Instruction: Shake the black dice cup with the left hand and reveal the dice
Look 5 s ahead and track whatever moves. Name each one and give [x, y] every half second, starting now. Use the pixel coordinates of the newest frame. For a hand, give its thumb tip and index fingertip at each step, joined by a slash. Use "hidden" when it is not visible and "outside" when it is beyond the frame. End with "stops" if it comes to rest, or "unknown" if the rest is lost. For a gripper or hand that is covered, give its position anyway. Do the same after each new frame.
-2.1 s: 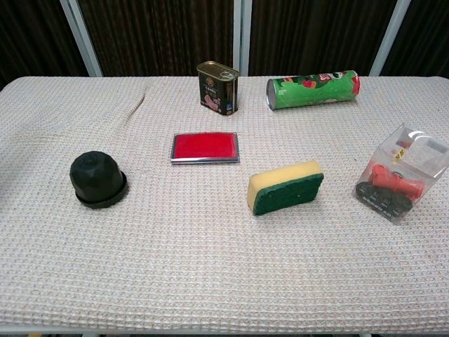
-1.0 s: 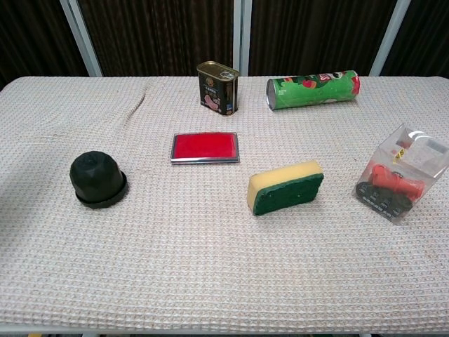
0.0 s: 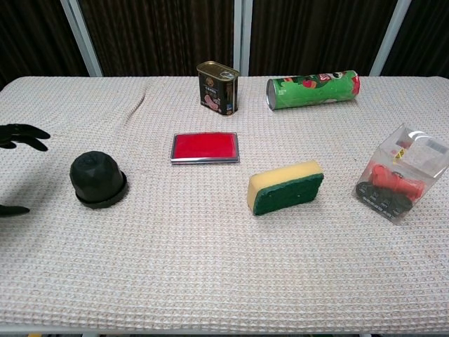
black dice cup cover: [97, 177] [97, 177] [97, 177] [97, 177] [97, 177] [97, 177] [97, 176] [91, 167] [75, 127] [62, 78] [60, 92]
black dice cup base: [102, 189] [102, 189] [102, 189] [102, 189] [102, 189] [102, 189] [102, 188] [98, 179] [83, 139] [72, 94] [67, 106]
left hand: [29, 210]/[50, 136] [65, 215]/[86, 145] [87, 214]/[106, 147] [98, 211]/[117, 147] [101, 210]/[119, 147] [103, 212]/[122, 150] [105, 210]/[123, 151] [102, 200]/[119, 147] [90, 163]/[102, 119] [78, 118]/[91, 73] [70, 126]/[90, 90]

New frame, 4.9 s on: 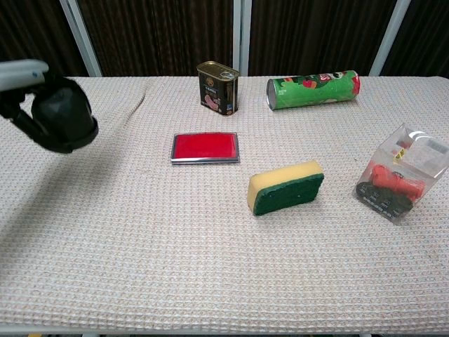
black dice cup cover: [63, 114] [48, 4] [62, 80] [58, 90] [152, 96] [51, 57] [130, 89] [81, 73] [162, 106] [146, 81] [142, 77]
black dice cup base: [70, 131] [53, 10] [68, 94] [64, 106] [159, 114] [57, 74] [137, 109] [85, 89] [168, 125] [151, 98] [147, 95]
left hand: [72, 150]/[91, 112] [65, 31]/[86, 0] [72, 115]/[92, 75] [66, 126]/[86, 87] [154, 144]/[188, 90] [59, 95]/[78, 55] [134, 136]/[163, 84] [87, 111]/[106, 68] [165, 154]/[195, 99] [152, 122]/[174, 76] [150, 115]/[169, 73]

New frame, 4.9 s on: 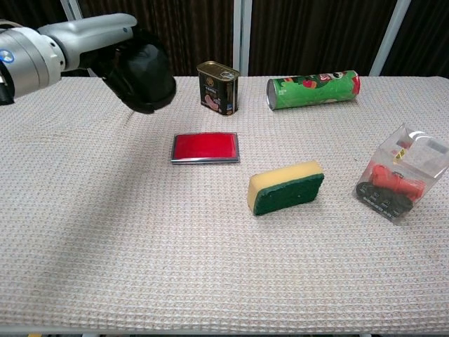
black dice cup cover: [145, 74] [131, 92] [160, 97] [77, 103] [89, 117] [103, 149] [100, 154] [102, 150] [103, 156] [106, 156] [93, 131]
black dice cup base: [149, 91] [137, 108] [163, 114] [83, 119] [95, 132] [108, 161] [104, 166] [107, 166] [108, 169] stops
left hand: [154, 111]/[170, 70] [137, 133]/[162, 86] [161, 137]/[187, 91] [77, 144]/[111, 100] [92, 156]/[120, 113] [107, 183]/[129, 143] [105, 185]/[123, 148] [105, 178]/[128, 133] [99, 176]/[123, 128] [99, 169]/[121, 125] [89, 143]/[107, 101]

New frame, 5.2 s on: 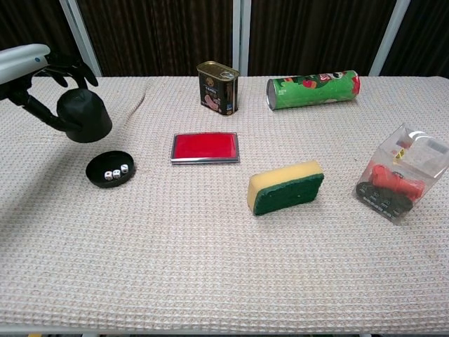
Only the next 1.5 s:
black dice cup cover: [84, 116] [64, 124] [77, 131] [77, 131]
left hand: [81, 128]/[97, 86] [67, 130]/[76, 86] [48, 111]/[58, 44] outside

